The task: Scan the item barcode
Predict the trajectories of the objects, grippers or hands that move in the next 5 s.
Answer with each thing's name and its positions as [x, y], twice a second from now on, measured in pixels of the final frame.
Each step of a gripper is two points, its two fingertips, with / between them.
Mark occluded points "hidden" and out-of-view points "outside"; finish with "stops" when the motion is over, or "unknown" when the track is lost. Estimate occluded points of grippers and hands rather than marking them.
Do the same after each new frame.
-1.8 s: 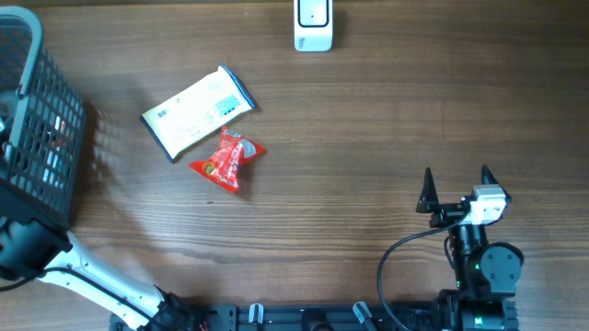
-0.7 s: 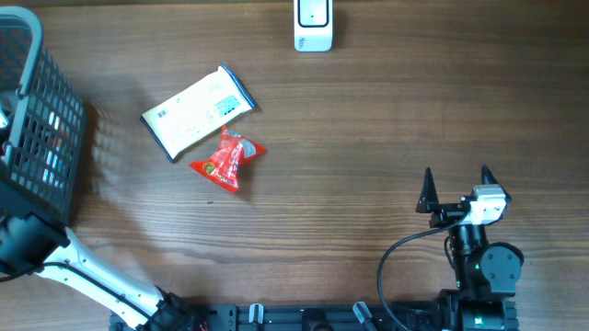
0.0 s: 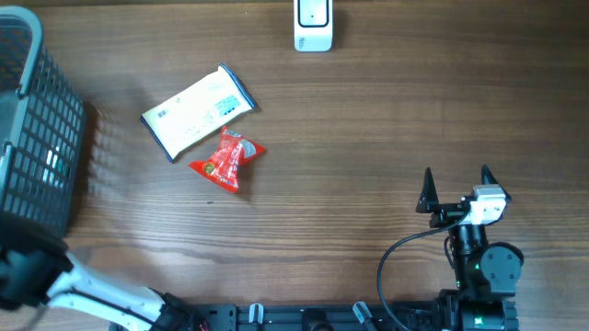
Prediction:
small orange packet: hidden hidden [139, 105] [148, 153] [142, 154] stops
small teal packet: [52, 165] hidden hidden hidden [52, 165] [52, 165] [52, 165] [52, 165] [52, 162] [2, 140] hidden
robot's left gripper: outside [39, 60]/[39, 59] [151, 107]/[157, 104] [115, 93]/[161, 71] outside outside/[6, 126] [23, 178]/[49, 155] [37, 177]/[60, 159] [50, 174]/[62, 164] [3, 148]/[3, 147] outside

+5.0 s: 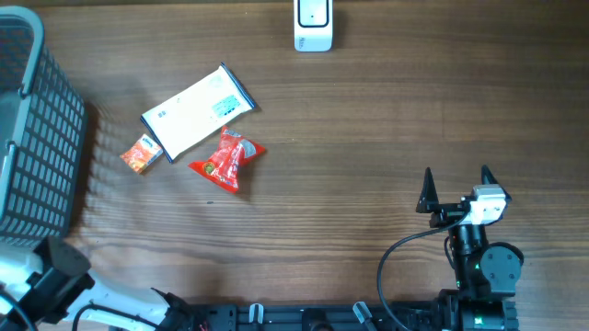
red candy bag: [227, 159] [227, 159] [227, 159] [227, 159] [227, 159] [227, 159] [227, 159] [227, 159] [227, 159] [227, 159] [249, 154]
small teal packet: hidden [135, 65] [166, 135] [190, 191] stops
robot's left gripper: outside [146, 75]/[146, 75] [161, 158]/[204, 146] [112, 117]/[162, 91] outside/[26, 126] outside/[25, 131] stops
robot's right gripper: [429, 169]/[481, 167] [429, 169]/[481, 167] [429, 169]/[481, 167] [429, 169]/[481, 167] [429, 169]/[482, 167] [397, 189]/[411, 176] [405, 171]/[419, 160] [284, 152]/[313, 130] [218, 136]/[247, 122] [221, 157]/[221, 157] [254, 158]/[255, 158]

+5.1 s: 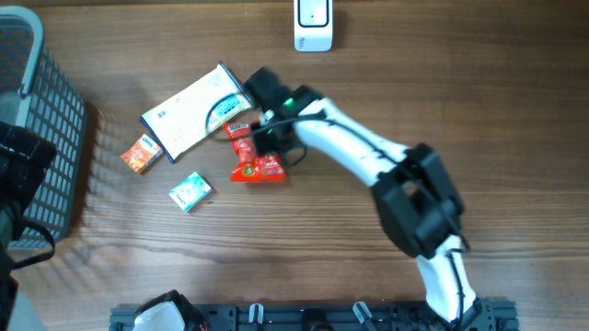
red candy bag: [255, 153] [255, 154] [261, 160] [262, 161] [264, 165] [266, 167] [264, 162] [265, 162] [266, 163] [266, 163] [271, 161]
robot's right gripper: [266, 145]/[267, 145] [232, 132]/[232, 132] [232, 159]/[233, 159] [249, 129]/[249, 129] [254, 162]/[255, 162] [252, 149]/[252, 149] [274, 191]/[275, 191] [260, 110]/[260, 110] [247, 148]/[247, 148] [253, 143]/[253, 143] [261, 168]/[262, 168]

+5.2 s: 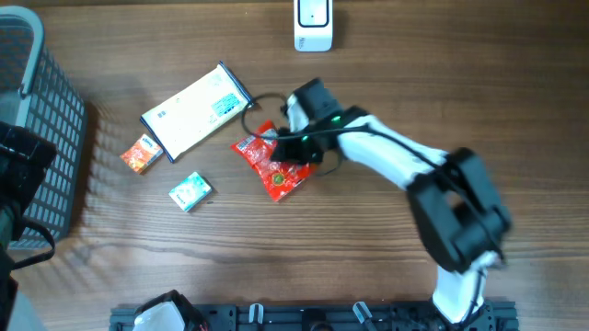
red candy bag: [273, 161] [273, 161] [273, 161] [255, 165] [262, 161] [279, 157] stops
robot's left gripper: outside/[27, 131] outside/[27, 131] outside/[27, 131] outside/[27, 131] outside/[27, 131] outside/[27, 131] outside/[27, 131] outside/[27, 131] outside/[23, 126] [102, 180]/[142, 137] [163, 165]/[201, 135]
robot's right gripper: [273, 156]/[273, 156] [281, 116]/[313, 111] [273, 148]/[295, 149] [264, 171]/[272, 171] [275, 168]/[276, 168] [286, 158]/[287, 158] [295, 167]/[308, 168] [288, 164]/[313, 166] [284, 165]/[319, 169] stops

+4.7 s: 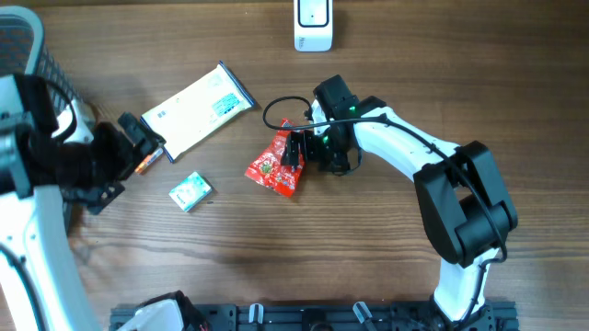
red candy bag: [280, 159] [280, 159] [280, 159] [283, 160] [291, 160] [292, 161] [289, 160] [287, 158] [289, 157] [290, 137] [291, 104]
robot's left gripper: [127, 180]/[164, 140] [200, 161]/[231, 144] [239, 158]/[252, 149] [263, 159]/[275, 153] [273, 161]/[273, 161] [263, 170]/[263, 170] [267, 169]/[267, 169] [268, 168]/[268, 168] [260, 170]/[264, 166] [243, 175]/[273, 148] [243, 175]/[273, 148]
robot's right gripper: [283, 163]/[318, 168] [282, 161]/[317, 166] [282, 161]/[317, 166] [282, 161]/[317, 166] [304, 143]/[337, 157] [291, 141]/[314, 153] [280, 151]/[303, 164] [278, 149]/[292, 159] [285, 158]/[286, 158] [292, 141]/[293, 140] [296, 114]/[297, 113]

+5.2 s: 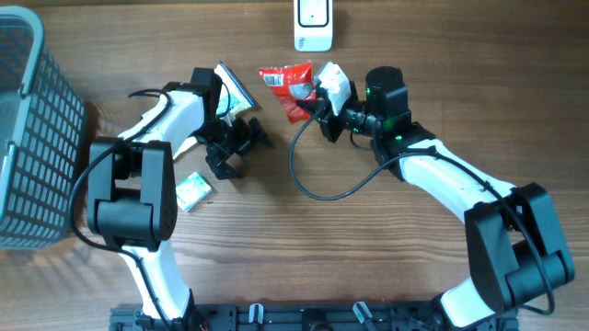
red candy bag: [292, 91] [298, 78] [343, 52] [341, 35] [348, 22] [361, 9] [429, 13] [569, 68] [561, 77] stops
robot's right gripper: [299, 100]/[300, 98] [306, 86]/[307, 85] [353, 55]/[354, 53] [340, 35]/[340, 33] outside outside outside [567, 70]/[578, 66] [532, 80]/[575, 74] [567, 24]/outside [494, 39]/[530, 59]

